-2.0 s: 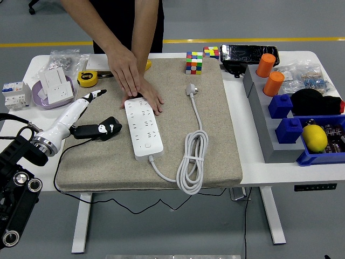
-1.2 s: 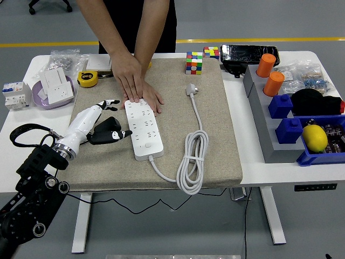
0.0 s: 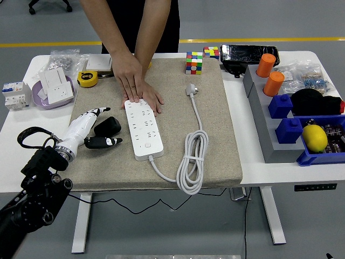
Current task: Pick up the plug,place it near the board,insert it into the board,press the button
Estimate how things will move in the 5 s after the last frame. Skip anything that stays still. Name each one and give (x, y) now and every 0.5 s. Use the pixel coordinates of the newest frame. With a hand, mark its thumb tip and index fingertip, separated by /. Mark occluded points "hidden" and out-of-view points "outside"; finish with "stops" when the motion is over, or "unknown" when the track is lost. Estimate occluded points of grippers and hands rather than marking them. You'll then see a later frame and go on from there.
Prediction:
black power adapter plug: (108, 127) (108, 127) (108, 127) (109, 126) (113, 121) (125, 115) (132, 120) (129, 121) (127, 120) (126, 122) (126, 124)
left robot hand: (122, 140)/(110, 108) (118, 138)/(108, 114) (117, 134)/(107, 119) (118, 131)/(107, 119) (121, 126)/(110, 114) (132, 120)/(123, 106) (138, 125)/(131, 109) (136, 127)/(129, 111) (135, 126)/(128, 110) (134, 128)/(127, 112) (134, 130)/(126, 113)

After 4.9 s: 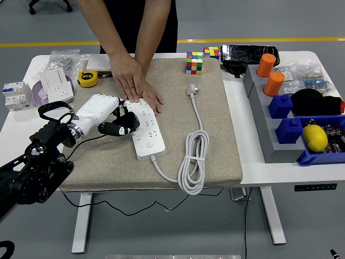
left robot hand: (134, 129)/(127, 113) (133, 132)/(126, 114) (131, 133)/(125, 115) (132, 131)/(125, 114) (131, 132)/(126, 114) (130, 134)/(130, 111) (127, 138)/(133, 110) (140, 137)/(138, 103) (127, 94)/(118, 82) (131, 113)/(121, 104) (137, 127)/(126, 115)

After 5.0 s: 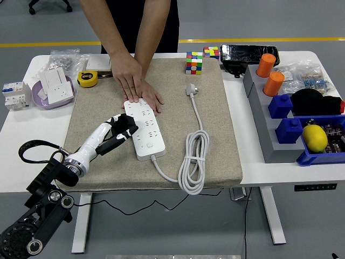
left robot hand: (137, 127)/(126, 115) (145, 130)/(132, 114) (154, 132)/(142, 113) (161, 139)/(149, 117) (165, 131)/(155, 109) (167, 135)/(160, 107) (156, 142)/(161, 116) (145, 155)/(155, 139) (141, 157)/(151, 141) (142, 159)/(151, 145) (141, 158)/(151, 145)

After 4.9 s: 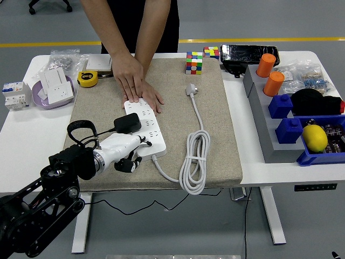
left robot hand: (141, 158)/(151, 145) (141, 159)/(151, 146) (141, 159)/(151, 146) (143, 147)/(153, 135) (146, 133)/(154, 122) (154, 121)/(153, 105) (162, 134)/(157, 97) (158, 148)/(165, 117) (149, 153)/(158, 134) (143, 155)/(153, 145) (144, 153)/(153, 145)

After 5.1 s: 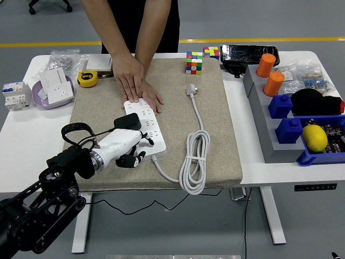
left robot hand: (144, 153)/(153, 144) (143, 155)/(152, 147) (144, 154)/(153, 145) (143, 152)/(151, 143) (143, 153)/(151, 144) (142, 152)/(151, 143) (148, 132)/(153, 118) (151, 117)/(145, 99) (144, 127)/(136, 95) (139, 135)/(131, 108) (137, 134)/(130, 113)
human hand on the left: (140, 84)/(140, 97) (140, 84)/(140, 97) (140, 84)/(140, 97) (140, 84)/(140, 97) (140, 84)/(140, 97) (140, 84)/(140, 97) (140, 83)/(139, 94) (144, 84)/(138, 89) (150, 86)/(140, 97) (151, 88)/(140, 100) (151, 88)/(140, 100)

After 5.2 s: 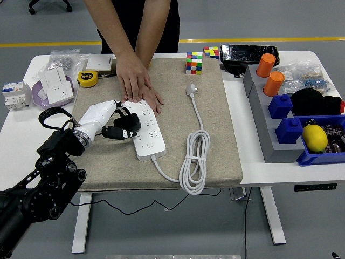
black power adapter plug: (128, 123) (128, 124) (125, 118) (110, 110) (105, 122) (104, 130) (106, 134) (103, 137) stops
left robot hand: (137, 134)/(130, 114) (135, 130)/(129, 114) (133, 124)/(126, 109) (116, 116)/(109, 100) (112, 128)/(104, 113) (112, 135)/(103, 121) (113, 139)/(106, 125) (111, 119)/(104, 104) (84, 95)/(90, 92) (61, 86)/(79, 89) (63, 88)/(81, 91)

